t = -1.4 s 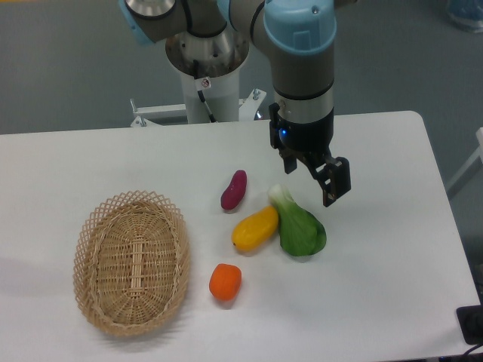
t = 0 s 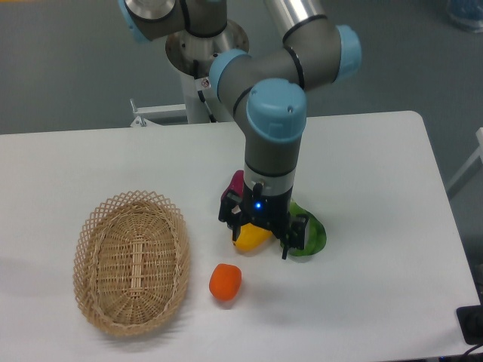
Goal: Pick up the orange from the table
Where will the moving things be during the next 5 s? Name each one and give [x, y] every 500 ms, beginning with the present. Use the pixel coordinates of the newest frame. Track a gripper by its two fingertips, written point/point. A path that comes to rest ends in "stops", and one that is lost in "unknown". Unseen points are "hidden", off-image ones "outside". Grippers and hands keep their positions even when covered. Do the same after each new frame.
orange fruit: [226, 282] [226, 282] [226, 282] [226, 282] [226, 282] [226, 282] [226, 282] [232, 283] [258, 269] [285, 245] [298, 231]
gripper: [282, 255]/[236, 239] [275, 263]/[235, 244] [267, 268]/[229, 249] [242, 277]/[206, 256] [243, 283]/[208, 263] [241, 286]/[208, 267] [237, 284]/[214, 271] [238, 284]/[217, 272] [274, 268]/[251, 254] [302, 243]/[277, 227] [312, 230]/[286, 214]

